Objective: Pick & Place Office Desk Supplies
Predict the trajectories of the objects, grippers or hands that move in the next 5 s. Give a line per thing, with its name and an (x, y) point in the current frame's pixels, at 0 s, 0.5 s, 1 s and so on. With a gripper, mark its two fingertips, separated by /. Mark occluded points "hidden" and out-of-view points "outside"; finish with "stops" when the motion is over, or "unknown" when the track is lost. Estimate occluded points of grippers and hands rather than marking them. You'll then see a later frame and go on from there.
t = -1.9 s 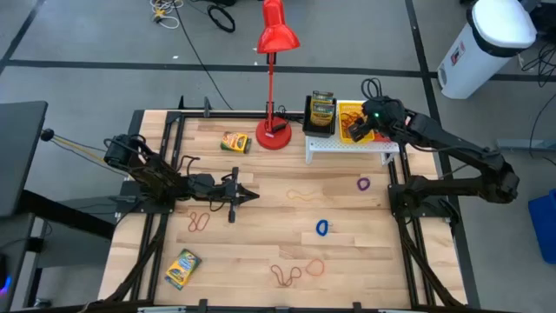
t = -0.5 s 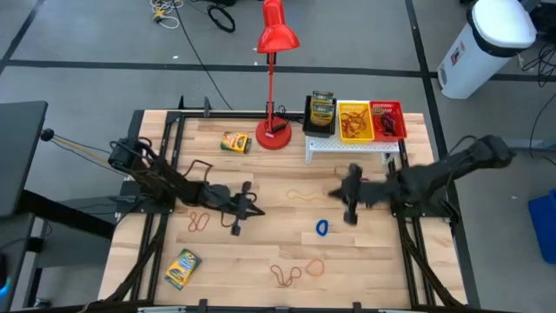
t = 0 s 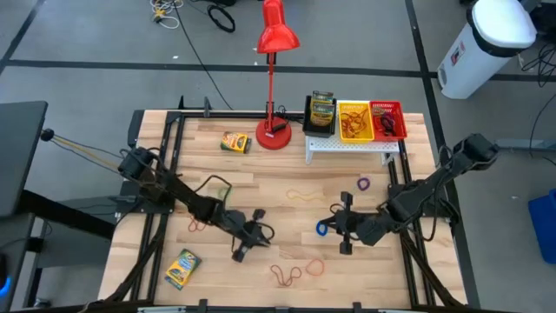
reddish-brown rubber band: (286, 276) (286, 276) (286, 276) (286, 276) (286, 275) (287, 274) (287, 273) (288, 272) (287, 266) (285, 255) (283, 249)
robot's left gripper: (270, 244)/(269, 247) (266, 250)/(262, 262) (275, 262)/(270, 276) (276, 263)/(274, 271) (268, 246)/(268, 246) (272, 248)/(271, 253) (274, 254)/(271, 267) (274, 260)/(272, 267) (273, 249)/(273, 249) (279, 235)/(279, 235) (283, 231)/(283, 231)
robot's right gripper: (321, 223)/(321, 222) (315, 226)/(315, 224) (314, 226)/(314, 224) (312, 227)/(312, 225) (312, 227)/(313, 225) (312, 226)/(312, 224) (311, 226)/(312, 224) (312, 226)/(312, 224) (311, 227)/(311, 225) (291, 244)/(291, 234) (277, 252)/(277, 239)

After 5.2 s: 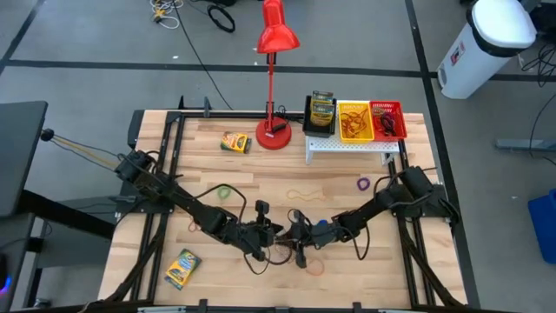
reddish-brown rubber band: (282, 246) (286, 237) (329, 163) (357, 109) (357, 116) stops
robot's left gripper: (283, 226)/(282, 228) (265, 212)/(265, 222) (251, 191)/(252, 198) (247, 184)/(248, 188) (245, 176)/(246, 181) (245, 175)/(246, 179) (244, 174)/(245, 178) (244, 174)/(245, 178) (246, 173)/(247, 176) (251, 174)/(253, 178) (251, 175)/(253, 179)
robot's right gripper: (276, 244)/(276, 240) (281, 234)/(281, 234) (325, 157)/(325, 157) (356, 101)/(356, 101) (350, 111)/(355, 108) (350, 112)/(365, 104) (343, 128)/(356, 122) (351, 127)/(366, 122) (357, 122)/(364, 119) (361, 122)/(364, 120) (356, 122)/(370, 111)

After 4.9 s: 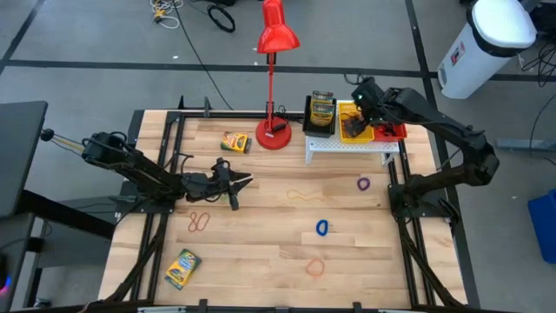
robot's right gripper: (354, 124)/(369, 115) (355, 120)/(367, 104) (355, 119)/(365, 102) (350, 122)/(363, 107) (349, 125)/(366, 110) (348, 124)/(365, 113) (360, 119)/(360, 119) (355, 118)/(363, 105) (351, 123)/(360, 111) (347, 120)/(357, 115) (356, 138)/(363, 131)

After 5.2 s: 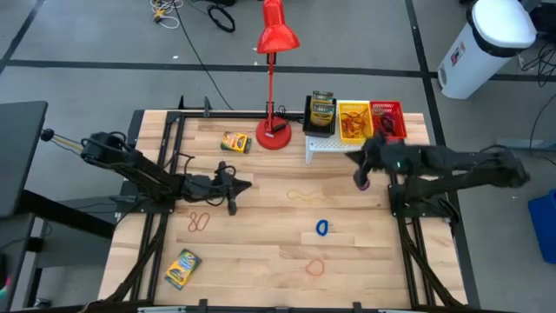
yellow crayon box: (235, 142) (235, 142) (235, 142) (235, 142) (235, 142) (236, 145) (238, 158) (240, 169) (242, 169) (248, 170) (252, 171)
robot's left gripper: (252, 183)/(252, 185) (246, 178)/(247, 182) (248, 165)/(252, 173) (240, 135)/(244, 144) (230, 125)/(232, 129) (233, 135)/(233, 135) (233, 158)/(233, 161) (240, 155)/(240, 168) (227, 143)/(229, 148) (233, 175)/(233, 175) (256, 183)/(257, 187)
robot's right gripper: (347, 153)/(347, 151) (332, 193)/(332, 192) (325, 209)/(325, 207) stops

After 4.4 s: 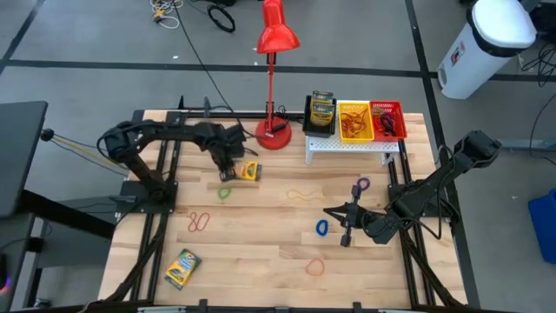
yellow crayon box: (247, 170) (251, 171) (255, 171) (257, 172) (271, 195) (269, 199) (269, 198) (269, 198) (268, 198) (266, 194) (268, 191)
robot's left gripper: (230, 168)/(230, 169) (253, 190)/(253, 192) (250, 169)/(258, 184) (248, 164)/(257, 179) (262, 189)/(264, 205) (256, 195)/(255, 211) (267, 177)/(267, 184) (267, 187)/(267, 193) (266, 187)/(266, 187) stops
robot's right gripper: (324, 211)/(324, 210) (324, 211)/(324, 210) (324, 211)/(324, 210) (321, 213)/(322, 212) (321, 213)/(322, 212) (310, 215)/(310, 214) stops

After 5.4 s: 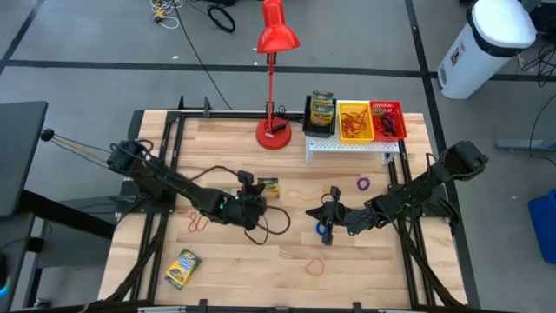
yellow crayon box: (268, 188) (268, 186) (268, 185) (268, 185) (269, 185) (270, 185) (270, 185) (278, 178) (301, 152) (324, 116) (322, 118)
robot's left gripper: (265, 184)/(265, 184) (265, 184)/(265, 184) (265, 184)/(265, 184) (265, 184)/(265, 185) (265, 184)/(265, 184) (266, 184)/(267, 184) (268, 193)/(268, 203) (249, 191)/(250, 203) (249, 194)/(251, 205) stops
robot's right gripper: (306, 213)/(306, 212) (302, 205)/(303, 203) (285, 182)/(287, 176) (277, 187)/(278, 176) (273, 190)/(275, 175) (269, 187)/(270, 179) (269, 188)/(270, 181) (271, 189)/(271, 183) (307, 146)/(309, 139) (324, 119)/(326, 112) (320, 122)/(322, 115)

